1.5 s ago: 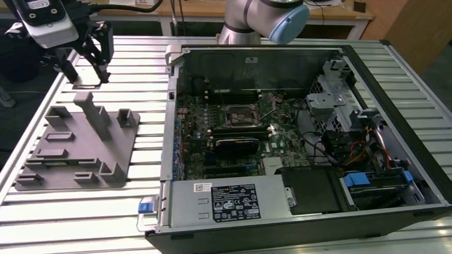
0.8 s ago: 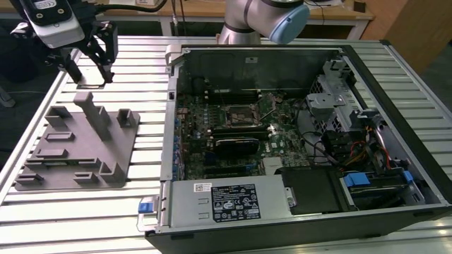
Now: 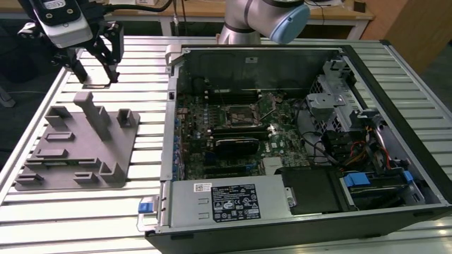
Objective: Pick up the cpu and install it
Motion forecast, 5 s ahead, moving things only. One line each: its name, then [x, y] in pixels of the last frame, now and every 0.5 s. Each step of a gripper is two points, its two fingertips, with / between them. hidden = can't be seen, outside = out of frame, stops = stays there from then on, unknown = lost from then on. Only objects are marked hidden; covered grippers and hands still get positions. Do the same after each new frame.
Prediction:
square silver CPU: [97, 77] [100, 77] [103, 77] [105, 77] [108, 77] [110, 77] [113, 77] [116, 76] [119, 76] [121, 76] [123, 76]
gripper: [114, 80]/[88, 80] [117, 80]/[91, 80] [119, 79]/[94, 80] [121, 79]/[96, 80] [123, 79]/[98, 80] [127, 79]/[102, 80] [130, 79]/[104, 80] [132, 79]/[107, 80] [134, 79]/[109, 80] [136, 79]/[111, 80] [138, 79]/[113, 80]

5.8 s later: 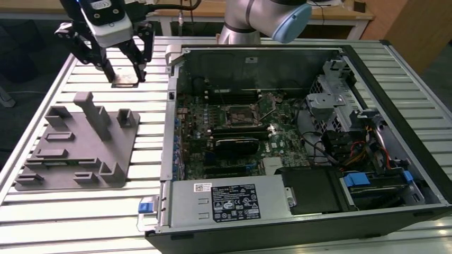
square silver CPU: [126, 76] [128, 76] [131, 76] [135, 76] [139, 75] [142, 75] [145, 75] [148, 75] [151, 75] [154, 75] [156, 75]
gripper: [141, 79]/[116, 80] [143, 79]/[118, 80] [146, 79]/[121, 79] [151, 78]/[126, 79] [154, 78]/[129, 79] [157, 78]/[132, 79] [160, 78]/[135, 79] [163, 78]/[138, 79] [166, 78]/[141, 79] [168, 78]/[143, 79] [170, 78]/[145, 79]

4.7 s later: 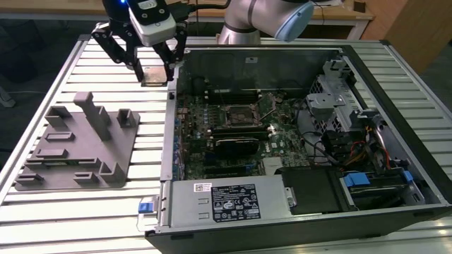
square silver CPU: [155, 75] [156, 75] [159, 75] [161, 75] [163, 75] [165, 75] [167, 75] [169, 75] [171, 75] [173, 75] [176, 75]
gripper: [169, 78]/[144, 79] [171, 78]/[146, 79] [173, 78]/[148, 79] [175, 78]/[150, 79] [177, 78]/[152, 79] [180, 78]/[155, 79] [182, 78]/[157, 79] [184, 78]/[159, 78] [185, 78]/[161, 78] [187, 78]/[163, 78] [189, 78]/[165, 78]

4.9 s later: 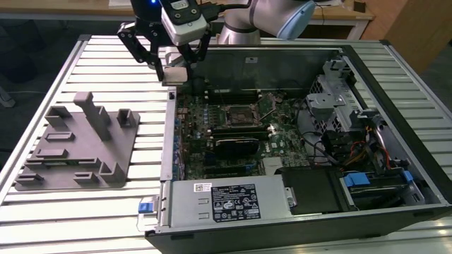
square silver CPU: [175, 75] [177, 75] [179, 75] [181, 75] [183, 75] [185, 75] [189, 74] [193, 74] [197, 74] [202, 73] [206, 74]
gripper: [189, 78]/[164, 78] [191, 78]/[166, 78] [193, 78]/[168, 78] [194, 78]/[170, 78] [196, 77]/[172, 78] [198, 77]/[174, 78] [201, 77]/[177, 77] [206, 76]/[182, 77] [210, 76]/[186, 76] [214, 76]/[191, 77] [218, 77]/[195, 78]

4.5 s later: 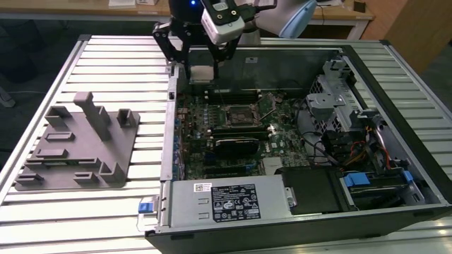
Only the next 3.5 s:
square silver CPU: [202, 73] [206, 74] [210, 76] [215, 77] [220, 78] [227, 80] [233, 82] [237, 85]
gripper: [214, 76]/[191, 77] [218, 77]/[195, 78] [222, 78]/[200, 78] [226, 79]/[204, 80] [231, 81]/[209, 81] [238, 82]/[217, 83] [244, 84]/[223, 85] [248, 87]/[227, 88]

